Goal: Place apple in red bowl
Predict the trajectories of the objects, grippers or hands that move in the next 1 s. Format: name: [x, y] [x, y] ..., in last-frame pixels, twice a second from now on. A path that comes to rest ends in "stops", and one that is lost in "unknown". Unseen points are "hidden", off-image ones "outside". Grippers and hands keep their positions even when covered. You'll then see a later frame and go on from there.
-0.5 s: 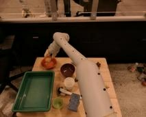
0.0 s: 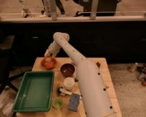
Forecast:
apple: [48, 58] [48, 58] [48, 62]

